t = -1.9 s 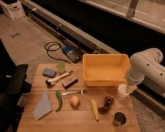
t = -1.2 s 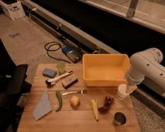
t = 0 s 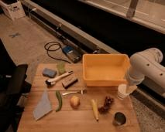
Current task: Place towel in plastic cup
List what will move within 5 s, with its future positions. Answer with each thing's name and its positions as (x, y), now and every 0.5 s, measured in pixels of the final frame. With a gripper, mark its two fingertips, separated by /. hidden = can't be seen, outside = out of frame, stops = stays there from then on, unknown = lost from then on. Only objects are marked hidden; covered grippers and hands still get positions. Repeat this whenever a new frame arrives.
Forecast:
robot's right gripper: (130, 95)/(125, 79) (128, 94)/(122, 78) (113, 94)/(104, 78) (104, 98)/(91, 83) (102, 97)/(89, 83) (87, 97)/(72, 87) (75, 101)/(59, 94) (75, 101)/(59, 94) (66, 98)/(50, 94) (59, 100)/(43, 97) (57, 102)/(40, 99)

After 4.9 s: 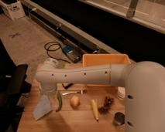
grey towel: (43, 107) (43, 107) (43, 107) (43, 107) (41, 107) (39, 106) (38, 104) (41, 93) (47, 78) (50, 70) (50, 68)
robot's right gripper: (57, 102)/(40, 99) (57, 103)/(40, 99) (53, 104)/(37, 101) (52, 106)/(37, 103) (51, 106)/(40, 104) (46, 105)/(44, 105) (44, 103)/(43, 103) (46, 94)/(45, 93) (53, 76)/(52, 76) (56, 69)/(55, 68) (56, 67)/(55, 67)

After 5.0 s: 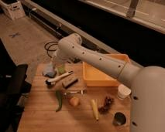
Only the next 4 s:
grey towel: (50, 68) (50, 66) (50, 65) (50, 65) (51, 66) (53, 66) (56, 65) (56, 67) (57, 68)
robot's right gripper: (56, 67)/(55, 67) (58, 62)/(57, 61) (58, 63)/(57, 63) (58, 63)/(57, 63) (58, 64)/(57, 63) (60, 63)/(59, 63) (63, 65)/(61, 63) (66, 70)/(58, 62) (67, 70)/(58, 61)

